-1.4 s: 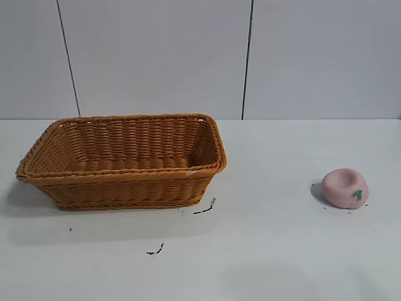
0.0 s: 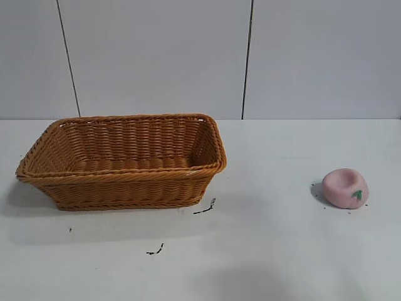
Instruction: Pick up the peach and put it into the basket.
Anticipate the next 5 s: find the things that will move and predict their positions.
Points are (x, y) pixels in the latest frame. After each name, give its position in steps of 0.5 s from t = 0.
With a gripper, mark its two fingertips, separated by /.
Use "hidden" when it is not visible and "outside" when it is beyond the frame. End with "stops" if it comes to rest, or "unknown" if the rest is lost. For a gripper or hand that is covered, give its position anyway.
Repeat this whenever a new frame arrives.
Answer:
pink peach: (345, 188) (345, 188) (345, 188) (345, 188) (345, 188) (345, 188) (341, 175) (294, 111) (246, 47) (207, 84) (169, 141)
black gripper: outside outside (338, 155)/(399, 156) (326, 158)/(384, 159) (315, 178)/(369, 177) (312, 194)/(366, 191) (333, 180)/(345, 170) (285, 116)/(297, 106) (237, 52)/(249, 42) (189, 87)/(215, 74) (140, 141)/(182, 126)

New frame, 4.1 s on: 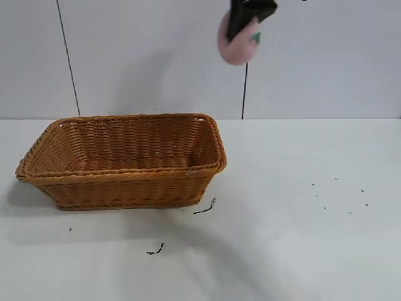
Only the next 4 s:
pink peach: (239, 37) (201, 93) (163, 150) (153, 163) stops
black gripper: (229, 41)/(242, 31) (181, 95)/(209, 83) (133, 149)/(177, 134) (134, 106)/(187, 98) (221, 67)/(272, 65) (289, 54)/(343, 55) outside outside outside

